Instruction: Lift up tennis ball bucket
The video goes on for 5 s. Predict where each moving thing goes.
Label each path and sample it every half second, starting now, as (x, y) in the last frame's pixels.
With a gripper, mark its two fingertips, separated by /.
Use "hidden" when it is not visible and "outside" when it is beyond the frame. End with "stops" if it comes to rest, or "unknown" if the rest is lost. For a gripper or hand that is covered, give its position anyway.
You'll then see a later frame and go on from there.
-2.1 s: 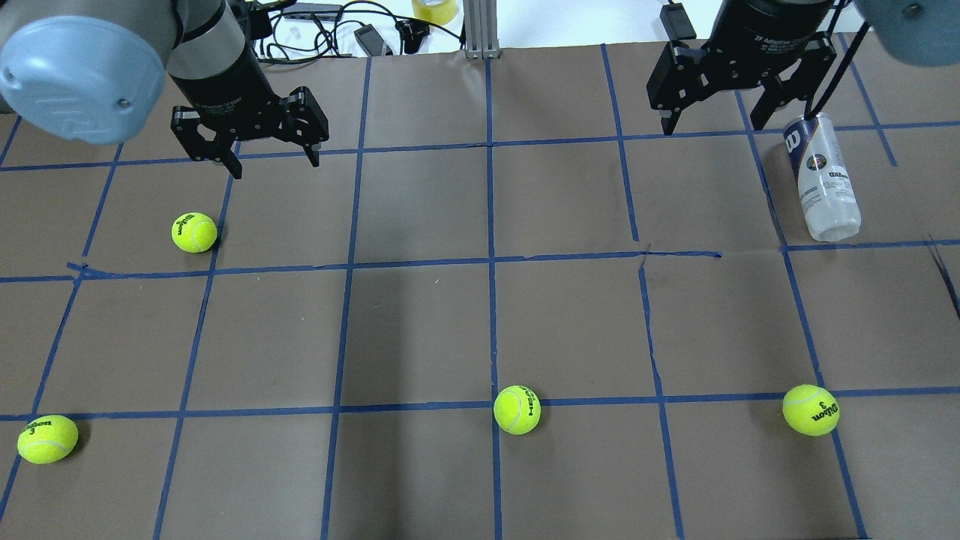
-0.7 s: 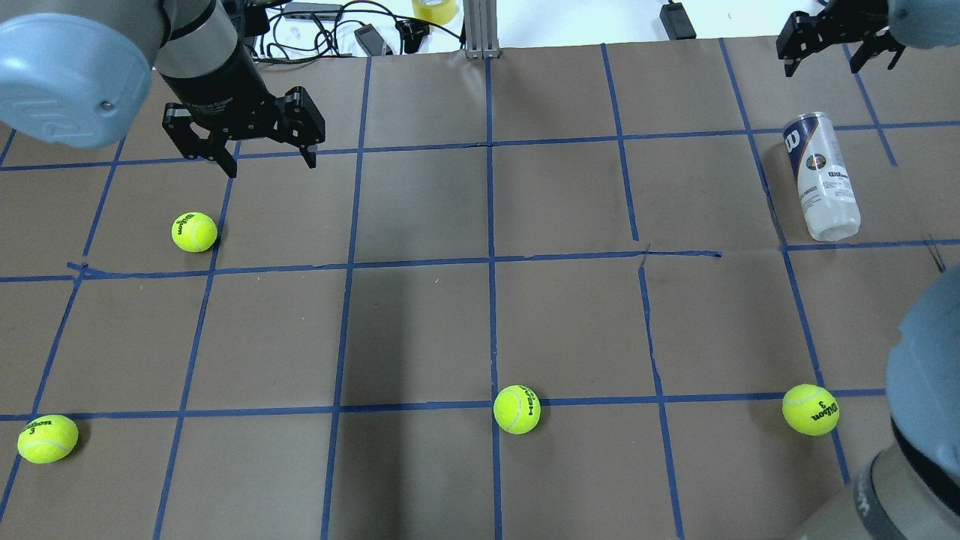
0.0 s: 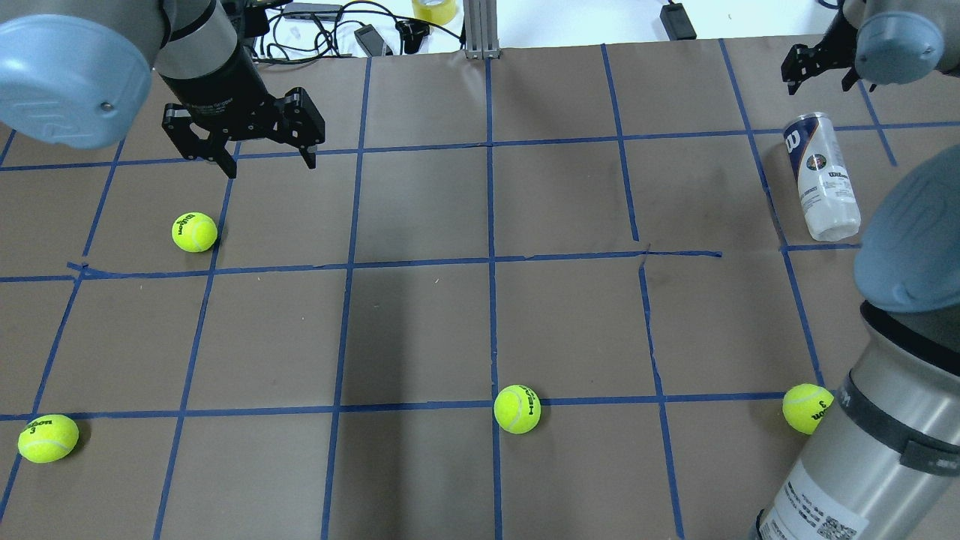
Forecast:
white and blue tennis ball can: (821, 177) (821, 177) (821, 177) (821, 177) (824, 164) (788, 144) (701, 145) (609, 175) (550, 201) (496, 220) (469, 239)
robot's left gripper: (237, 172)/(308, 163) (237, 173)/(308, 163) (237, 173)/(308, 164) (238, 174)/(309, 165) (237, 173)/(308, 163) (234, 173)/(306, 163) (217, 174)/(288, 161) (217, 191)/(287, 178) (203, 192)/(273, 177) (195, 191)/(264, 175) (186, 194)/(255, 177)
robot's right gripper: (787, 106)/(835, 104) (781, 128)/(831, 126) (779, 141)/(829, 137) (779, 141)/(827, 134) (784, 128)/(825, 122) (748, 101)/(788, 92) (626, 120)/(655, 96) (533, 166)/(554, 134) (470, 208)/(480, 170) (436, 239)/(434, 199) (413, 261)/(409, 222)

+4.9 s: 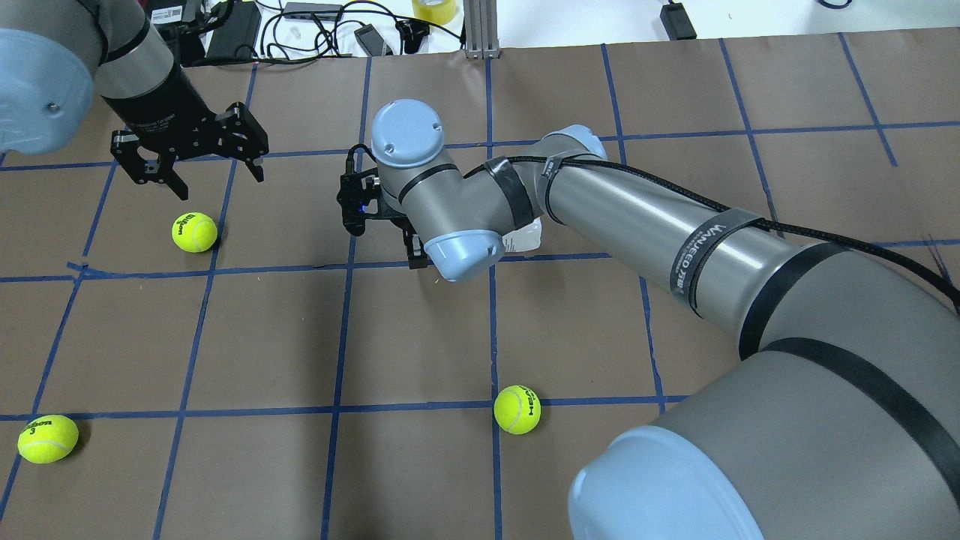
white and blue tennis ball can: (474, 237) (455, 245) (453, 246) (453, 246) (453, 246) (453, 246) (444, 237) (424, 216) (403, 195) (372, 165) (355, 147)
robot's left gripper: (188, 193)/(257, 176) (182, 195)/(250, 178) (182, 195)/(249, 180) (212, 197)/(274, 182) (306, 209)/(351, 186) (358, 223)/(396, 196) (387, 242)/(426, 216) (408, 231)/(424, 220) (382, 147)/(385, 144) (326, 95)/(329, 93) (359, 97)/(363, 96)
robot's right gripper: (418, 257)/(414, 217) (401, 268)/(400, 223) (417, 232)/(418, 182) (491, 163)/(505, 111) (590, 139)/(630, 92) (645, 131)/(718, 99) (683, 117)/(774, 94) (700, 111)/(791, 98) (703, 94)/(788, 85) (701, 88)/(786, 79) (689, 64)/(775, 57)

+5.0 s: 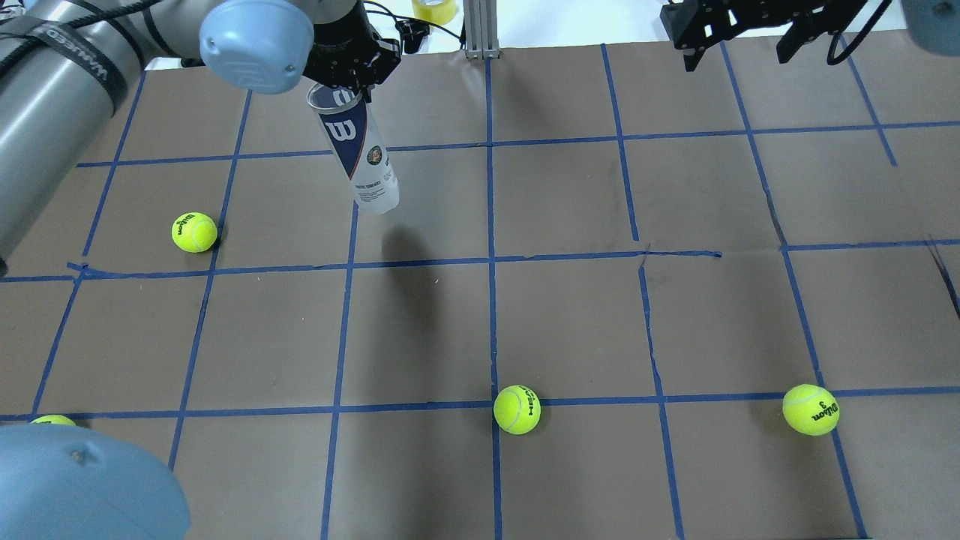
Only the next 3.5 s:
white and blue tennis ball can: (355, 147) (384, 159) (391, 166) stops
robot's left gripper: (359, 97)/(363, 96) (396, 112)/(399, 112) (406, 127)/(422, 127) (398, 119)/(444, 119) (379, 94)/(447, 91) (305, 94)/(380, 86) (227, 138)/(304, 124) (210, 163)/(287, 150)
robot's right gripper: (689, 64)/(775, 57) (677, 67)/(760, 60) (670, 79)/(750, 72) (668, 85)/(748, 78) (666, 100)/(745, 93) (668, 99)/(748, 92) stops

